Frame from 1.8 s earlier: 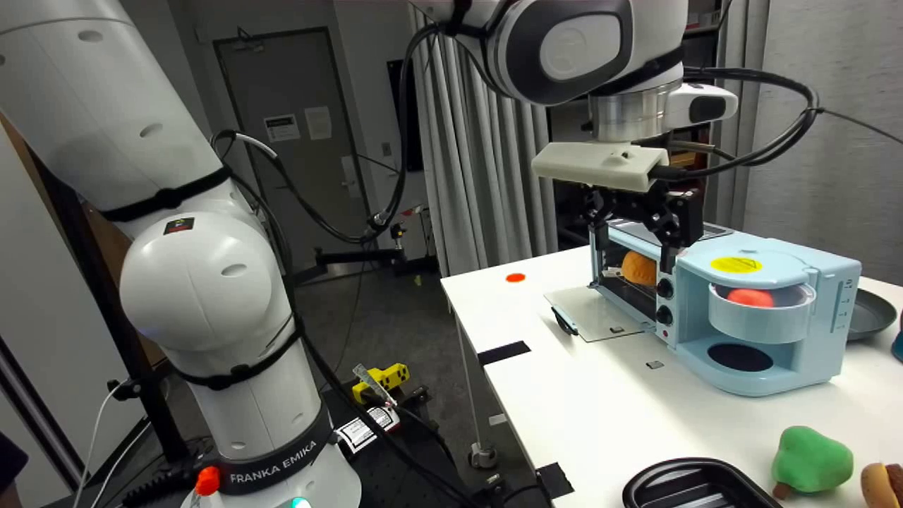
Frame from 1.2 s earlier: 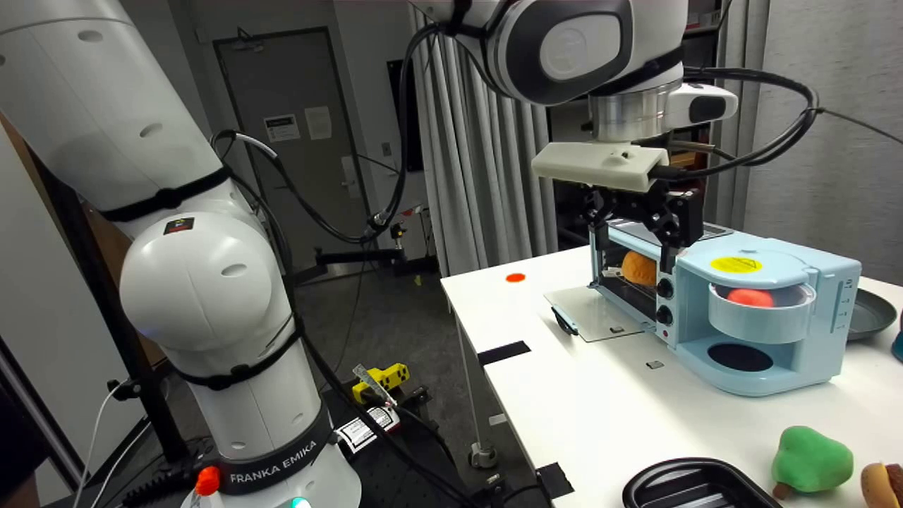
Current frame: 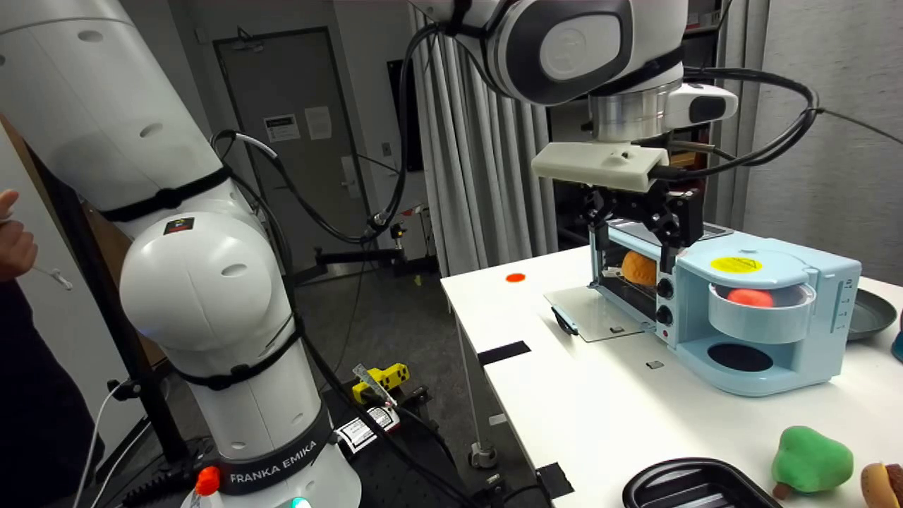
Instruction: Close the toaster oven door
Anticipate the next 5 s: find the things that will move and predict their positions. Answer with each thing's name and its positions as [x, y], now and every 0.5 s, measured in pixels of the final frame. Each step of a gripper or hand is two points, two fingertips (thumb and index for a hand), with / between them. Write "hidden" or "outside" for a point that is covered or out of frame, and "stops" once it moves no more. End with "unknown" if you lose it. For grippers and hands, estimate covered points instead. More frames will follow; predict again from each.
human hand: [0, 202]/[17, 193] [52, 202]/[91, 210] [104, 202]/[139, 213] [144, 201]/[180, 210] [129, 190]/[164, 202] [47, 225]/[78, 236] [92, 219]/[141, 230] [125, 225]/[162, 237] [126, 220]/[162, 232] [125, 214]/[161, 226] [124, 207]/[159, 220]
gripper: [666, 269]/[605, 251] [650, 279]/[593, 261] [595, 315]/[547, 295] [559, 330]/[523, 311] [556, 337]/[528, 317] [557, 336]/[529, 316] [551, 340]/[524, 320] [545, 343]/[519, 324] [558, 345]/[535, 325] [562, 342]/[540, 322] [567, 332]/[546, 312]

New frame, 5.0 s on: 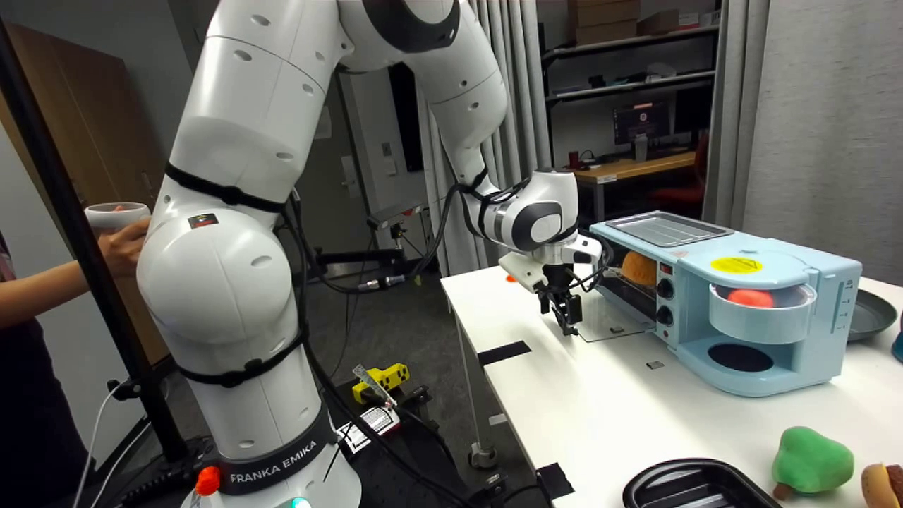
glass toaster oven door: [594, 313] [595, 310] [599, 303] [609, 291] [618, 280] [624, 274] stops
human hand: [124, 207]/[159, 220] [92, 181]/[128, 185] [80, 164]/[116, 164] [95, 162]/[133, 166] [110, 160]/[150, 168] [91, 145]/[133, 150] [32, 120]/[57, 114] [0, 110]/[8, 99] outside outside outside
gripper: [567, 332]/[546, 312] [568, 331]/[546, 312] [567, 312]/[545, 297] [583, 280]/[559, 268] [603, 273]/[578, 261] [620, 277]/[594, 264] [613, 260]/[588, 249] [596, 234]/[568, 226] [580, 210]/[551, 205] [572, 202]/[542, 198] [572, 202]/[542, 198]

